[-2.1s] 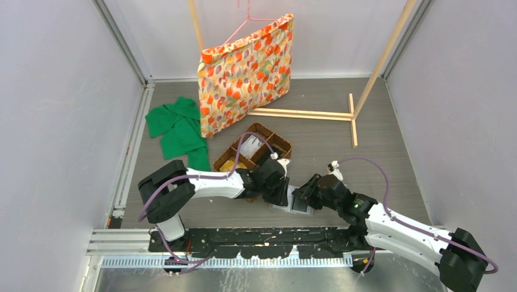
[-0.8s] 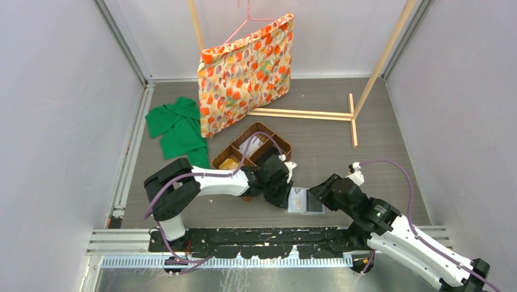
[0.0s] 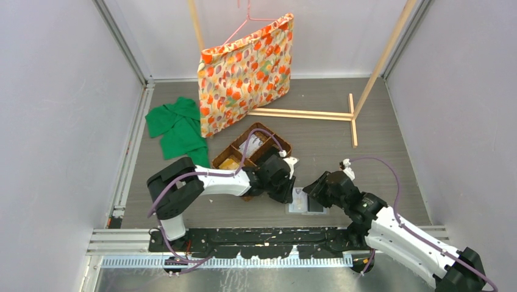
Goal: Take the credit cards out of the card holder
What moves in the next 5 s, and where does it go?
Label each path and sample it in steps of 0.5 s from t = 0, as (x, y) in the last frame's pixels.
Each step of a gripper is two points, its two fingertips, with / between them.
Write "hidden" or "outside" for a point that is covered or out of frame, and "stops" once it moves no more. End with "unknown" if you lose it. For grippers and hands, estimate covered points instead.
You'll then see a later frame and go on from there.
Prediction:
grey card holder: (307, 201) (312, 201) (316, 202) (316, 202) (316, 202) (316, 202) (317, 202) (317, 202) (315, 201) (309, 201) (309, 201)
white credit card: (299, 200) (304, 199) (307, 199) (307, 199) (309, 200) (311, 200) (316, 200) (320, 200) (319, 201) (316, 200) (321, 198)
black credit card: (316, 201) (320, 201) (324, 203) (325, 203) (325, 203) (325, 203) (326, 203) (326, 203) (324, 203) (318, 202) (318, 202)
robot's left gripper: (289, 199)/(292, 201) (293, 198)/(296, 200) (298, 197)/(301, 199) (299, 197)/(302, 199) (299, 197)/(302, 199) (299, 197)/(302, 199) (300, 197)/(303, 199) (299, 196)/(301, 197) (295, 195)/(298, 196) (294, 200)/(298, 202) (301, 197)/(304, 199)
robot's right gripper: (304, 189)/(310, 194) (307, 192)/(312, 197) (309, 195)/(317, 200) (310, 196)/(317, 201) (315, 200)/(315, 201) (316, 200)/(316, 200) (323, 199)/(323, 199) (329, 199)/(329, 199) (335, 195)/(335, 195) (325, 198)/(329, 202) (322, 197)/(327, 201)

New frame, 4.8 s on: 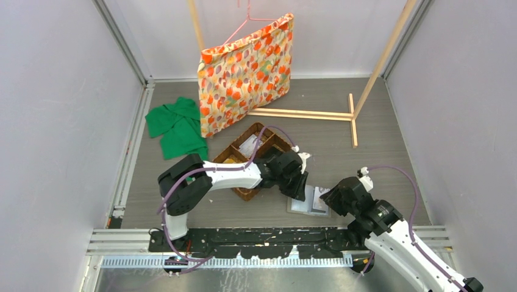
robot's left gripper: (301, 198)/(304, 200) (297, 197)/(301, 199) (309, 193)/(313, 195) (311, 201)/(315, 203) stops

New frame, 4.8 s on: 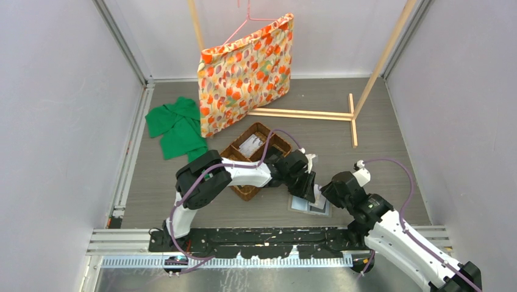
white credit card: (319, 197) (319, 197) (319, 196) (318, 196) (313, 195) (308, 195) (304, 194) (300, 191) (287, 169) (259, 135) (251, 133)
robot's left gripper: (310, 199)/(314, 200) (310, 199)/(314, 200) (310, 199)/(314, 200) (309, 198)/(313, 199) (308, 199)/(308, 199) (301, 199)/(302, 199) (298, 199)/(298, 199) (294, 199)/(295, 199) (283, 177)/(283, 177) (248, 130)/(249, 130) (244, 138)/(244, 138)

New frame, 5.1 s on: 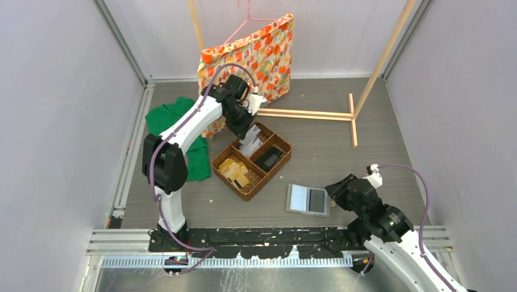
white credit card: (250, 136) (250, 144) stops
black credit card: (317, 201) (317, 201) (317, 201) (317, 201) (315, 200) (312, 200) (309, 200) (307, 199) (306, 199) stops
robot's left gripper: (244, 138)/(244, 138) (247, 142)/(249, 144) (248, 136)/(252, 139) (285, 186)/(290, 188) (304, 191)/(309, 193) (299, 198)/(304, 198) (298, 200)/(303, 200) (299, 199)/(303, 200) (299, 200)/(299, 200) (299, 199)/(299, 199) (295, 199)/(295, 199)
robot's right gripper: (327, 187)/(332, 192) (327, 188)/(332, 193) (326, 189)/(331, 194) (320, 190)/(326, 195) (318, 194)/(324, 199) (314, 193)/(320, 198) (312, 194)/(318, 199) stops

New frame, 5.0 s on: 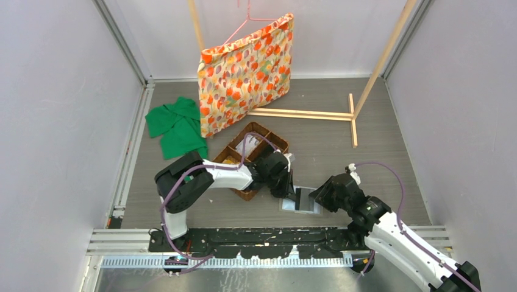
black credit card: (303, 199) (301, 199) (300, 199) (300, 199) (299, 199) (297, 198) (294, 198) stops
robot's right gripper: (311, 195)/(316, 199) (311, 196)/(316, 200) (308, 193)/(313, 197) (304, 194)/(309, 198) (303, 194)/(308, 198) (303, 194)/(308, 198) (303, 194)/(308, 198) (303, 194)/(308, 199) (296, 197)/(301, 200) stops

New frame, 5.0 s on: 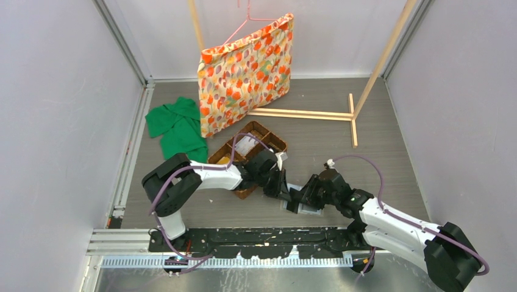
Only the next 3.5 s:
black credit card: (294, 201) (295, 190) (295, 178) hidden (265, 159) stops
robot's left gripper: (290, 200)/(291, 200) (290, 198)/(291, 198) (280, 154)/(280, 154) (261, 149)/(261, 150) (259, 152)/(261, 155) (268, 151)/(271, 154) (265, 168)/(269, 171) (250, 177)/(255, 179)
robot's right gripper: (294, 196)/(300, 200) (296, 195)/(303, 200) (306, 183)/(315, 189) (311, 185)/(320, 192) (311, 186)/(321, 193) (312, 186)/(322, 193) (314, 183)/(329, 192) (341, 155)/(360, 166)

